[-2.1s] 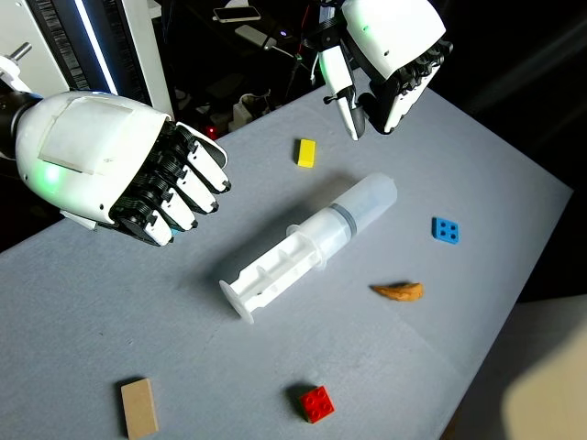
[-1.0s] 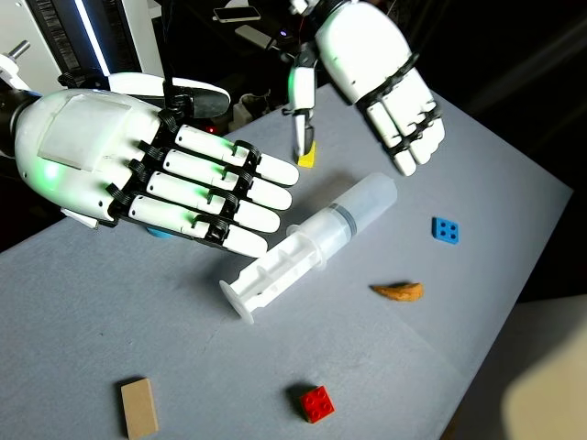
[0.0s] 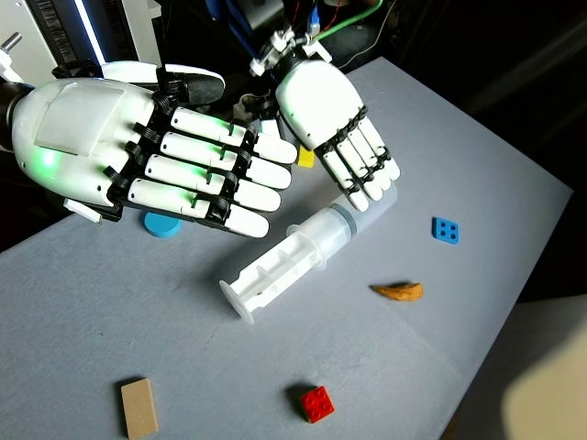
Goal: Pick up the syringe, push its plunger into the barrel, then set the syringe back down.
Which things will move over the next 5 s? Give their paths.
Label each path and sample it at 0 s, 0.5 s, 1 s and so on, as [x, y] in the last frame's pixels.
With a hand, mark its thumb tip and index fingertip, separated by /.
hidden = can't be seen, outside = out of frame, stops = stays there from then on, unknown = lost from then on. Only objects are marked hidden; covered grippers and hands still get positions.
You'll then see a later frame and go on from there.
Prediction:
large translucent plastic syringe: [313, 244] [313, 244] [313, 244] [313, 244] [313, 244] [313, 244] [315, 243] [315, 238] [305, 228] [314, 228] [324, 228]
left robot hand: [224, 85]/[296, 155] [228, 90]/[295, 172] [225, 80]/[295, 156] [224, 80]/[294, 157] [222, 79]/[293, 153] [221, 76]/[293, 149] [221, 77]/[293, 149] [220, 79]/[291, 153] [223, 80]/[289, 162] [226, 111]/[271, 211] [230, 143]/[254, 260]
right robot hand: [276, 161]/[363, 210] [273, 176]/[357, 215] [290, 207]/[364, 228] [291, 225]/[363, 252] [299, 232]/[368, 259] [300, 234]/[369, 262] [302, 232]/[364, 261] [306, 222]/[351, 252] [298, 210]/[338, 239] [309, 210]/[348, 242] [321, 211]/[357, 246]

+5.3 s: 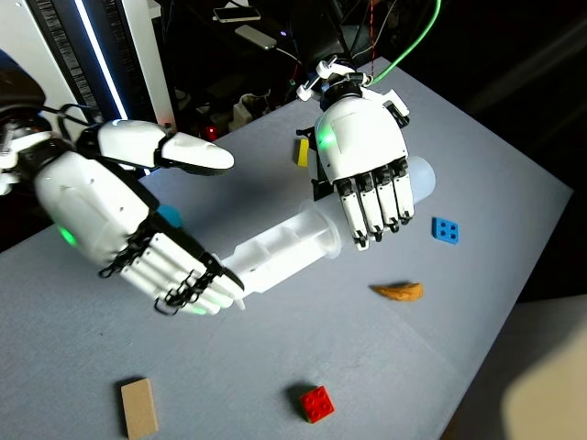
large translucent plastic syringe: [330, 228] [333, 225] [349, 221] [363, 216] [375, 211] [386, 206] [389, 204] [386, 208] [365, 219] [359, 227] [359, 232]
left robot hand: [232, 162]/[243, 290] [249, 179]/[249, 300] [283, 170]/[276, 291] [306, 157]/[301, 278] [331, 139]/[329, 259] [351, 116]/[354, 234] [360, 100]/[366, 216] [350, 107]/[358, 223] [318, 108]/[342, 239] [308, 89]/[356, 221] [305, 71]/[371, 195]
right robot hand: [328, 211]/[362, 247] [333, 209]/[367, 246] [346, 205]/[382, 243] [352, 203]/[389, 240] [358, 201]/[396, 239] [358, 200]/[396, 239] [352, 202]/[385, 242] [346, 208]/[376, 248] [326, 219]/[347, 257] [317, 229]/[332, 267] [318, 236]/[337, 273]

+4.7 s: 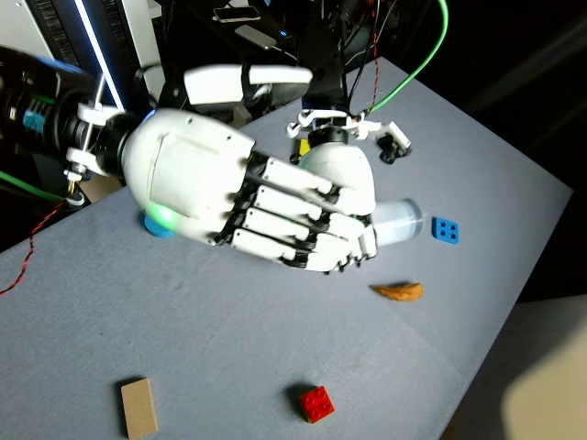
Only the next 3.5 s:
large translucent plastic syringe: [360, 229] [358, 232] [355, 233] [347, 237] [341, 240] stops
left robot hand: [311, 76]/[370, 205] [305, 75]/[369, 197] [304, 82]/[366, 199] [302, 119]/[355, 228] [301, 152]/[345, 259] [299, 162]/[337, 259] [293, 178]/[320, 255] [288, 193]/[303, 251]
right robot hand: [316, 232]/[329, 270] [319, 236]/[338, 274] [317, 237]/[346, 279] [302, 237]/[345, 291] [285, 233]/[333, 302] [294, 219]/[342, 283] [318, 201]/[361, 243] [342, 183]/[380, 204]

